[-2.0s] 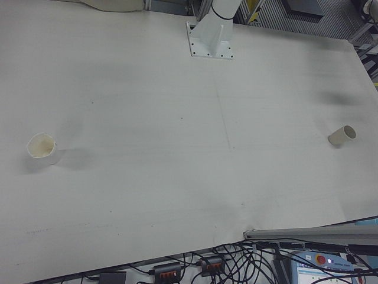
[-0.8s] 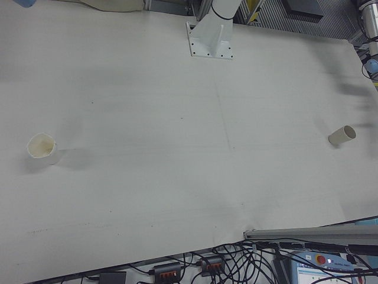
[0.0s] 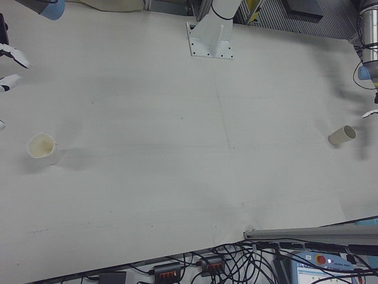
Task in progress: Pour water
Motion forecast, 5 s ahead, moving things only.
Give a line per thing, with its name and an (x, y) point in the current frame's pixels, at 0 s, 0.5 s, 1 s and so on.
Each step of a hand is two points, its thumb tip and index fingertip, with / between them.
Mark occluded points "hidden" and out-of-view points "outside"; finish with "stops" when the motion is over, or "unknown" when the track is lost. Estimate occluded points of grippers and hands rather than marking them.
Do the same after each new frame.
beige paper cup: (342, 135) (342, 135) (342, 135) (342, 135) (342, 135) (342, 133) (346, 133) (350, 133) (352, 132) stops
left robot hand: (31, 66)/(21, 78) (46, 71)/(37, 79) (52, 71)/(43, 81) (55, 71)/(47, 82) (57, 71)/(50, 83) (57, 71)/(49, 84) (41, 86)/(30, 108) (18, 108)/(5, 141) (30, 116)/(16, 154) (51, 122)/(35, 162) (57, 130)/(44, 162)
right robot hand: (362, 117)/(377, 148) (355, 115)/(375, 148) (347, 117)/(368, 150) (340, 121)/(359, 153) (335, 124)/(351, 153) (337, 125)/(343, 143) (339, 127)/(342, 139) (340, 129)/(344, 139) (342, 129)/(346, 138) (344, 128)/(348, 137) (345, 127)/(349, 136)

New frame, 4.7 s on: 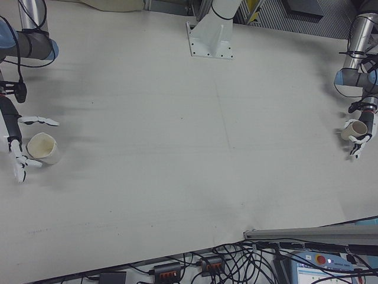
white paper cup: (44, 149) (44, 148) (43, 147) (40, 142) (61, 113) (95, 71) (141, 70) (191, 86) (234, 98) (193, 72) (158, 50)
beige paper cup: (354, 131) (354, 130) (355, 130) (356, 129) (345, 130) (328, 132) (308, 130) (286, 128) (268, 125) (284, 123) (300, 122)
left robot hand: (59, 124)/(42, 165) (55, 133)/(45, 160) (52, 140)/(48, 155) (50, 133)/(48, 148) (71, 107)/(73, 113) (106, 71)/(111, 62) (155, 73)/(160, 67) (210, 91)/(214, 93) (256, 105)/(260, 115) (209, 76)/(215, 76) (169, 52)/(177, 43)
right robot hand: (344, 128)/(349, 137) (345, 127)/(350, 136) (346, 127)/(350, 136) (346, 126)/(351, 136) (335, 126)/(340, 136) (317, 127)/(322, 137) (297, 124)/(300, 135) (275, 121)/(277, 133) (256, 117)/(257, 130) (273, 116)/(275, 128) (290, 115)/(293, 126)

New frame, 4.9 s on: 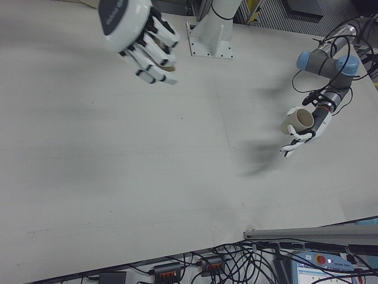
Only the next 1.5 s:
beige paper cup: (297, 122) (316, 123) (334, 125) (351, 126)
right robot hand: (287, 115)/(289, 126) (306, 117)/(309, 128) (325, 119)/(329, 130) (342, 121)/(347, 131)

